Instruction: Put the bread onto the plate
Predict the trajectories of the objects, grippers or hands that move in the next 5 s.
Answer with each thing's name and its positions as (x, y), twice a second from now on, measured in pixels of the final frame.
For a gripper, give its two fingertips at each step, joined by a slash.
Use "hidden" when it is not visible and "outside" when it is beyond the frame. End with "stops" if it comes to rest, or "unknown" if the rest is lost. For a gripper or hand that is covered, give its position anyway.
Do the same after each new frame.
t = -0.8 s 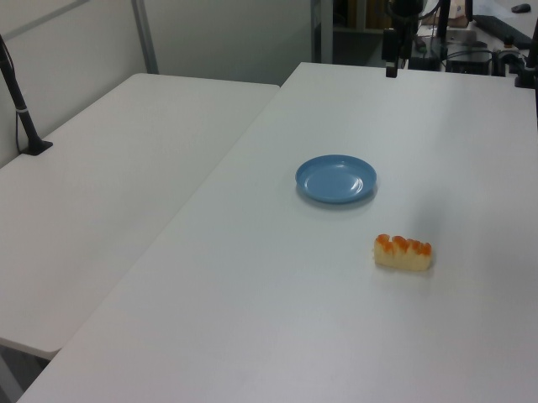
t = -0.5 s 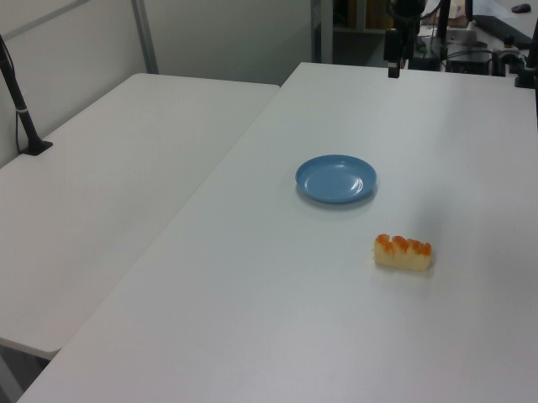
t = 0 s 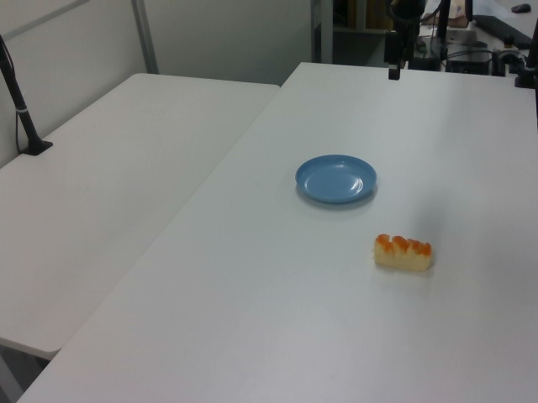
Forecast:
bread loaf with orange top: (403, 253) (403, 253) (403, 253) (403, 253) (398, 244) (377, 202) (351, 157) (339, 170) (333, 176) stops
gripper: (407, 63)/(394, 81) (402, 112)/(395, 133) (401, 190)/(393, 216) (402, 229)/(395, 257) (403, 252)/(399, 275) (375, 197)/(371, 206) (352, 158)/(349, 165) (338, 174)/(334, 184) (333, 145)/(324, 165) (374, 86)/(362, 106) (399, 55)/(385, 73)

